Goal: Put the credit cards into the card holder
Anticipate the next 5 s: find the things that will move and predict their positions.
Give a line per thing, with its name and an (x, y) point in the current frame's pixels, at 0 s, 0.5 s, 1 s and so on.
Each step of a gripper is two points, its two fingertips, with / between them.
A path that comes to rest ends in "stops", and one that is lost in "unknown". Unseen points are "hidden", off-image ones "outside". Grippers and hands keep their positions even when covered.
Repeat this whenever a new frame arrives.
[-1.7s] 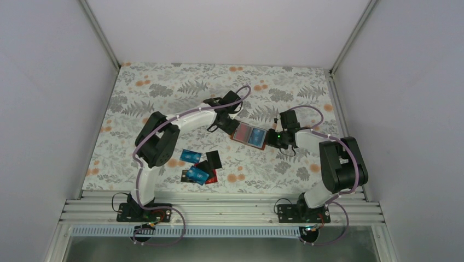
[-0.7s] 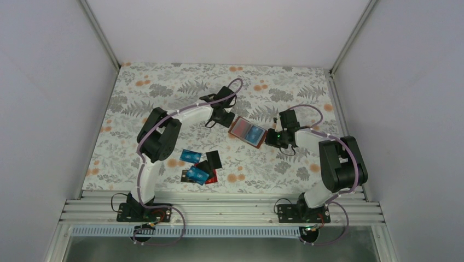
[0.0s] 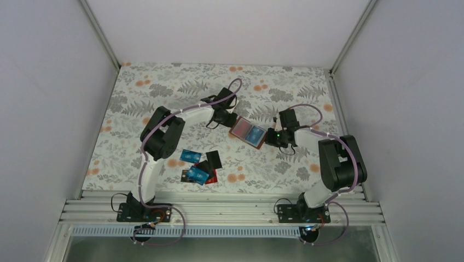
brown leather card holder: (248, 132) (242, 136) (244, 138) (241, 137) (238, 136) (237, 137) (243, 141) (245, 142) (245, 142) (243, 140) (240, 139)
robot's left gripper: (231, 122)/(232, 122) (222, 133)/(223, 133) (222, 135)/(223, 135) (222, 135)/(223, 135) (223, 135)/(224, 135) (224, 135)/(224, 135) (226, 137)/(227, 137) stops
robot's right gripper: (266, 140)/(267, 140) (259, 143)/(262, 144) (257, 141)/(262, 143) (254, 139)/(259, 141) (248, 137)/(252, 139) (238, 135)/(241, 136) (231, 138)/(234, 139) (256, 135)/(266, 138) (252, 144)/(263, 149) (250, 139)/(258, 144) (245, 135)/(251, 139)

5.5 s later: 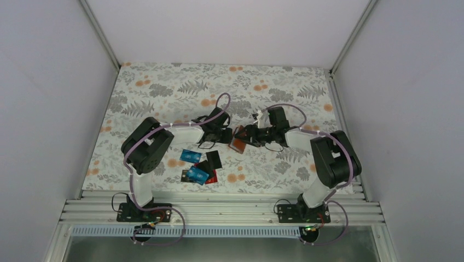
robot's left gripper: (229, 138)/(230, 138) (231, 143)/(232, 143) (231, 144)/(231, 144) (230, 144)/(231, 144) (230, 146)/(230, 146) (231, 144)/(238, 144) (217, 129)/(225, 130) (226, 136)/(230, 136) (231, 137)/(235, 138) stops
robot's right gripper: (235, 136)/(241, 140) (234, 141)/(240, 144) (235, 142)/(241, 144) (241, 142)/(244, 144) (242, 142)/(244, 143) (242, 142)/(244, 143) (242, 142)/(244, 143) (243, 142)/(244, 142) (242, 141)/(244, 142) (238, 138)/(241, 139) (235, 141)/(239, 142)

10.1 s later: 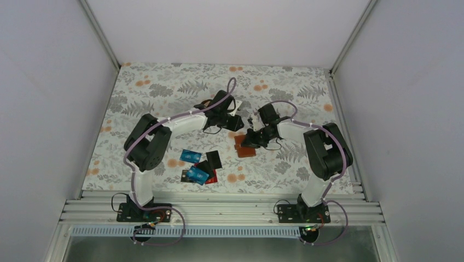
robot's left gripper: (241, 125)/(243, 126) (244, 137)/(247, 138) (243, 138)/(245, 139) (243, 138)/(246, 139) (243, 138)/(246, 139) (243, 138)/(245, 139) (241, 138)/(244, 139) (236, 123)/(240, 125) (183, 92)/(207, 96) (139, 109)/(164, 108) (128, 121)/(152, 117)
robot's right gripper: (242, 145)/(243, 145) (243, 145)/(243, 145) (244, 144)/(244, 144) (245, 144)/(246, 144) (246, 144)/(247, 144) (247, 144)/(247, 144) (246, 143)/(247, 144) (241, 128)/(250, 130) (263, 81)/(286, 83) (282, 103)/(306, 103) (288, 117)/(310, 119)

